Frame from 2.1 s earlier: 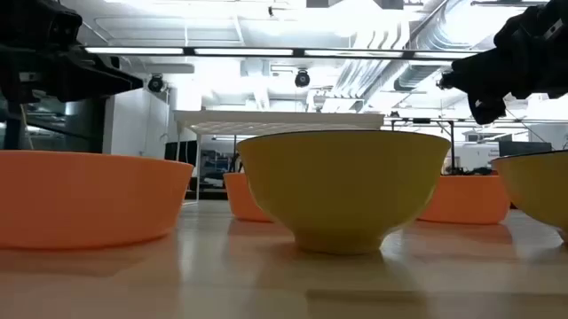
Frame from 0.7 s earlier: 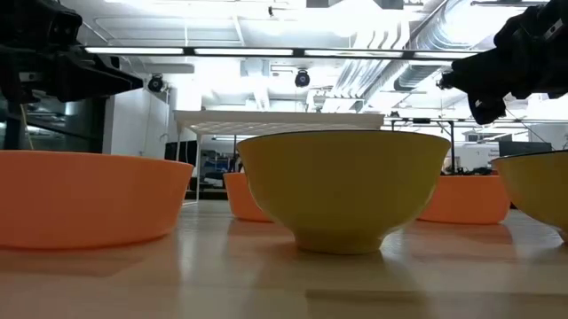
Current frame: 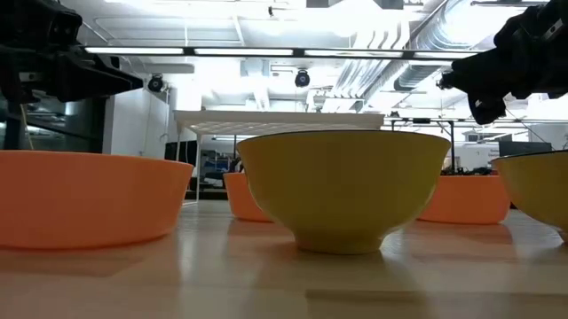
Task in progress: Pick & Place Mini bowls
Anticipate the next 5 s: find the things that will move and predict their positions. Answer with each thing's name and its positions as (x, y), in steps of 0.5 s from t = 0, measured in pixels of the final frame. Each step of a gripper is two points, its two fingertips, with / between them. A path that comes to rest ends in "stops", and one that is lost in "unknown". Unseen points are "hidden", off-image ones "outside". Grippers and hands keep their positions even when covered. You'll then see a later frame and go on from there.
robot's right gripper: (450, 70)/(443, 80) (450, 70)/(443, 80) (450, 70)/(443, 80) (450, 70)/(443, 80) (450, 70)/(443, 80) (450, 67)/(443, 77) (453, 72)/(449, 82) (446, 90)/(451, 97) (468, 122)/(478, 125) (469, 154)/(482, 154) (458, 172)/(481, 170)

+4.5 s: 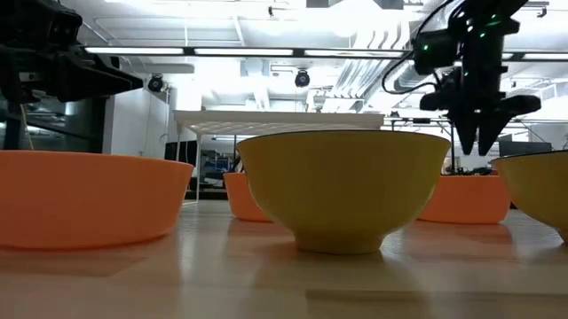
yellow mini bowl: hidden hidden hidden hidden hidden hidden (460, 167) (453, 121) (413, 83) (380, 84) (350, 90)
robot's right gripper: (467, 155)/(480, 155) (458, 174)/(481, 172) (454, 184)/(472, 183) (458, 184)/(468, 184) (460, 185)/(462, 185) (471, 171)/(471, 171) (475, 149)/(475, 149) (470, 112)/(470, 112) (436, 78)/(436, 78) (392, 76)/(392, 76) (370, 90)/(370, 90)

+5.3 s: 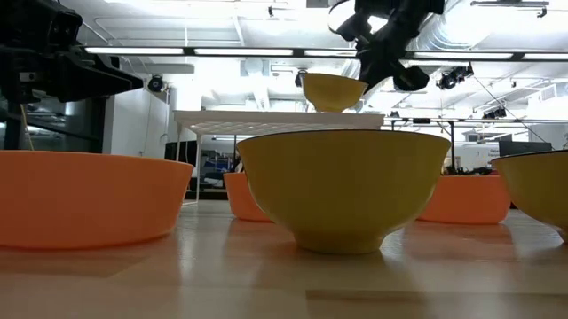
robot's right gripper: (357, 94)/(357, 94) (353, 97)/(353, 97) (352, 103)/(352, 103) (350, 102)/(356, 105) (366, 79)/(378, 85) (426, 47)/(439, 54) (460, 44)/(465, 53) (499, 45)/(502, 56) (534, 78)/(533, 95) (541, 85)/(531, 102) (537, 89)/(524, 105)

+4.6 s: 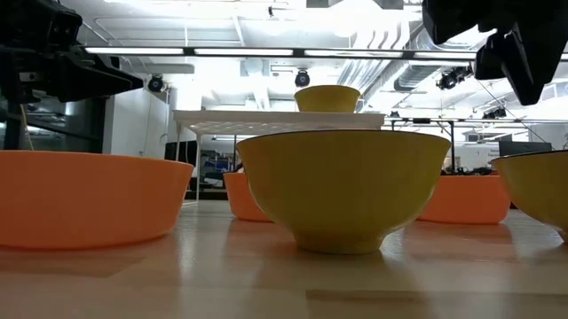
robot's right gripper: (540, 85)/(529, 103) (542, 88)/(528, 104) (544, 103)/(530, 115) (549, 124)/(535, 134) (546, 128)/(535, 137) (546, 130)/(545, 138) (560, 145)/(550, 150) outside/(553, 155) outside/(565, 181) outside outside

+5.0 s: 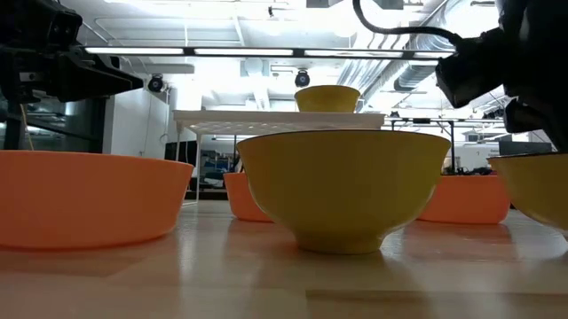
yellow mini bowl: (564, 194) (559, 168) (555, 142) (548, 90) (525, 13) (513, 1) hidden hidden hidden hidden hidden

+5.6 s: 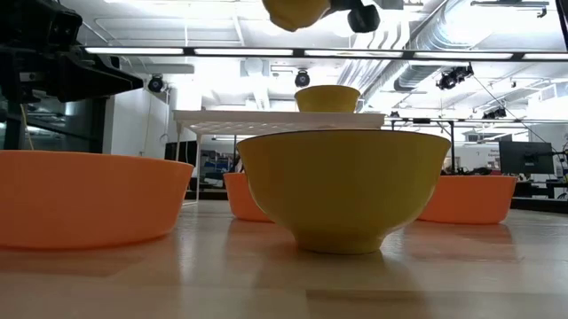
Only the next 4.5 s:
yellow mini bowl: (296, 8) (295, 28) (301, 56) (318, 65) (322, 71) (324, 78) (325, 85) (323, 91) stops
robot's right gripper: (317, 19)/(317, 19) (319, 38)/(319, 38) (322, 59)/(322, 59) (347, 66)/(347, 66) (354, 72)/(354, 72) (348, 86)/(348, 86) (352, 86)/(352, 86) (347, 92)/(347, 92) (344, 90)/(350, 93) (342, 88)/(352, 92)

